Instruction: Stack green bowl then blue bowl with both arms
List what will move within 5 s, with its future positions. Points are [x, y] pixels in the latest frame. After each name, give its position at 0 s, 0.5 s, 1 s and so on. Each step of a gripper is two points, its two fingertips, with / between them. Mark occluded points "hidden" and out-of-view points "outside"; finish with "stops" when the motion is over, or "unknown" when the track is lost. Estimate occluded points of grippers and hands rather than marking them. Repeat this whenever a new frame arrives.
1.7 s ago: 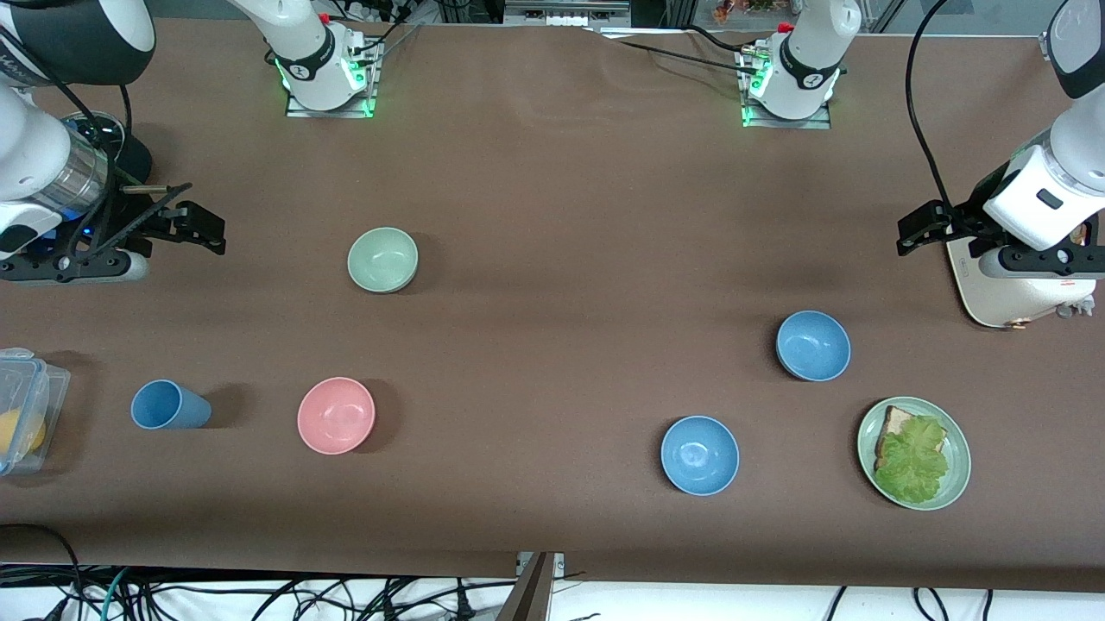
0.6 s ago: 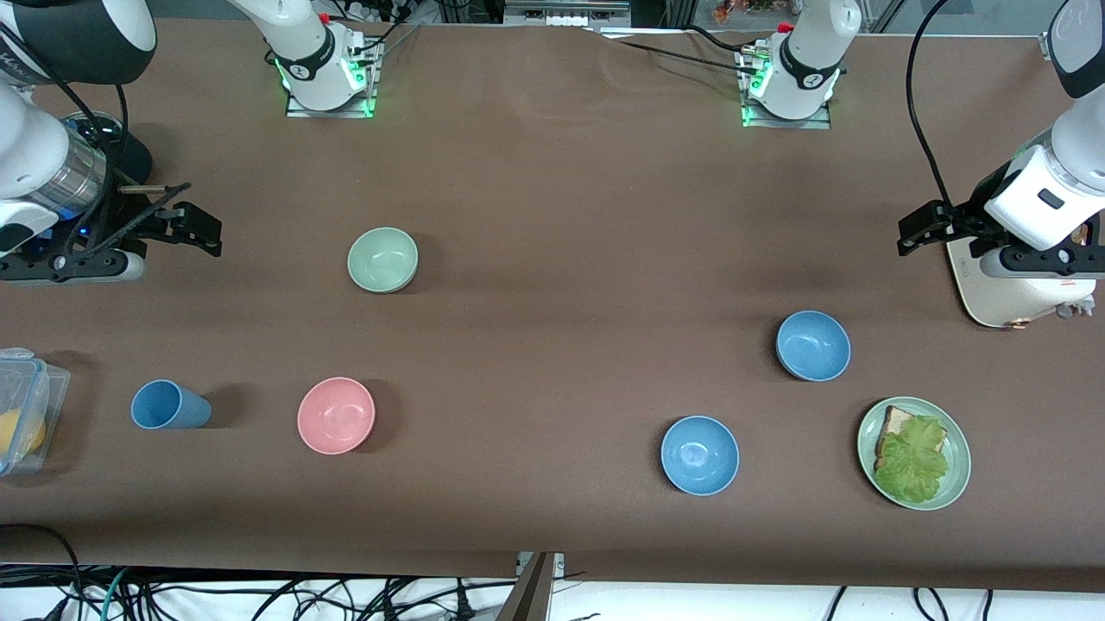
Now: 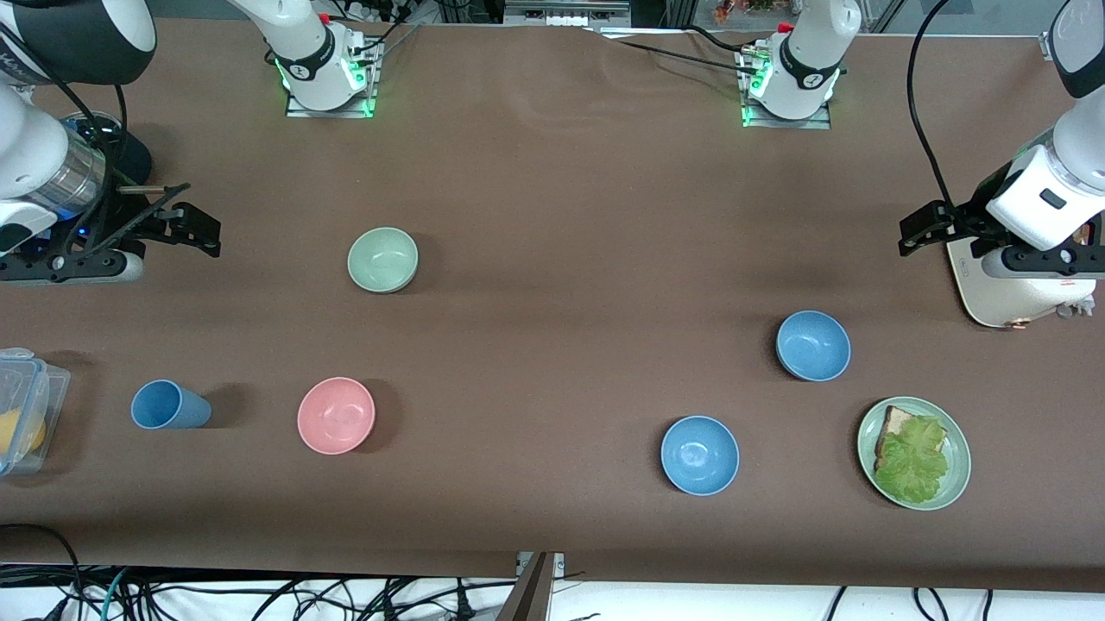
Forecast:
robot's right gripper: [147, 253]/[215, 250] [147, 253]/[215, 250] [147, 253]/[215, 250] [147, 254]/[215, 251] [147, 254]/[215, 251] [147, 254]/[215, 251] [149, 255]/[217, 252] [233, 280]/[289, 276] [316, 267]/[363, 263] [327, 256]/[371, 253] [342, 259]/[371, 257]

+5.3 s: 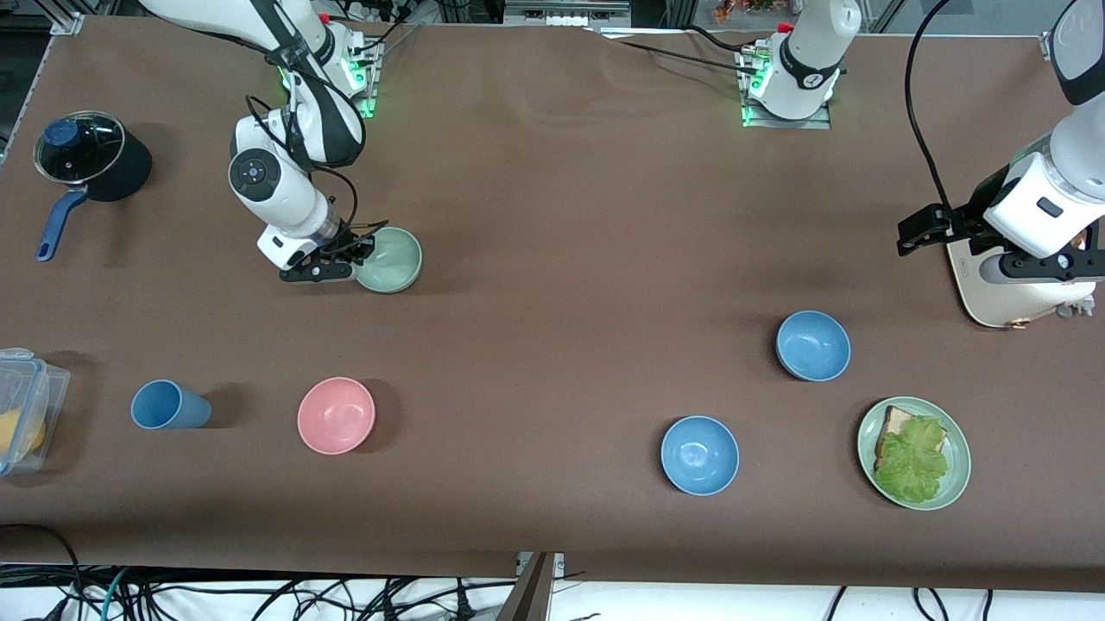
green bowl: [387, 259] [407, 278] [510, 317] [545, 318] [580, 319] stops
robot's left gripper: [903, 248]/[968, 247] [903, 248]/[969, 247] [903, 248]/[969, 247] [903, 247]/[969, 245] [903, 247]/[969, 245] [903, 247]/[969, 245] [903, 247]/[968, 245] [903, 247]/[969, 245] [863, 294]/[918, 292] [838, 343]/[878, 352] [825, 352]/[844, 359]
robot's right gripper: [353, 261]/[362, 260] [369, 278]/[371, 278] [477, 312]/[479, 312] [546, 307]/[548, 308] [551, 303]/[570, 309] [460, 331]/[508, 341] [291, 318]/[348, 321] [230, 264]/[289, 263] [202, 254]/[263, 253] [194, 255]/[256, 253] [146, 244]/[213, 242]

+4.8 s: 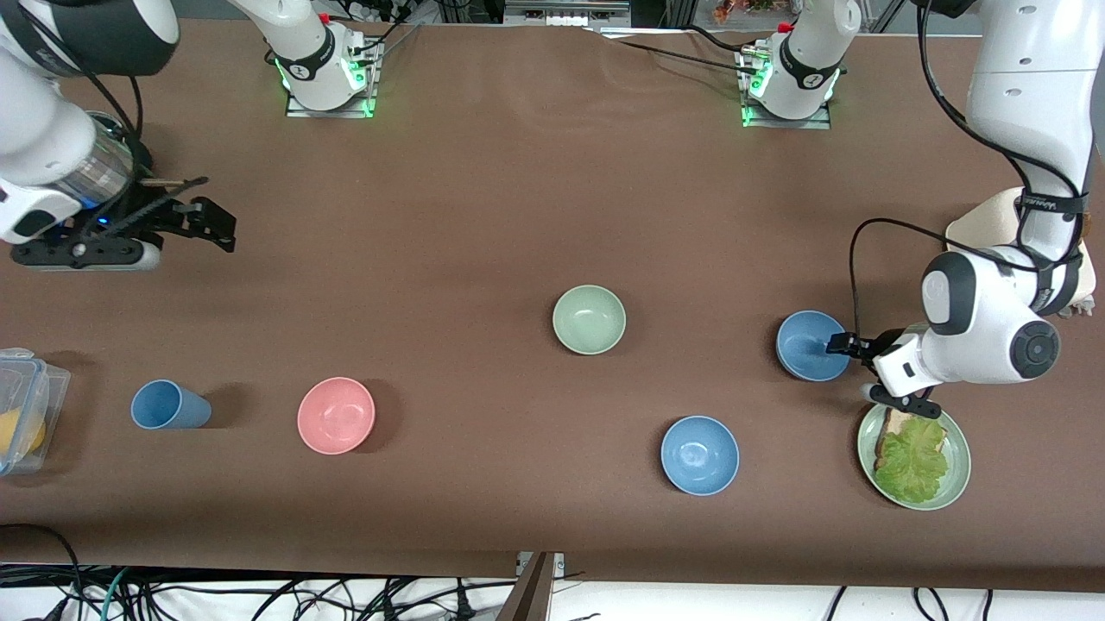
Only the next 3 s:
blue bowl: [813, 345] [813, 346] [777, 347] [666, 323] [590, 306] [591, 317] [591, 317]
robot's left gripper: [830, 347]/[863, 358] [835, 356]/[839, 357] [822, 354]/[824, 355] [682, 317]/[684, 317] [616, 305]/[618, 305] [612, 308]/[638, 308] [748, 302]/[807, 295]

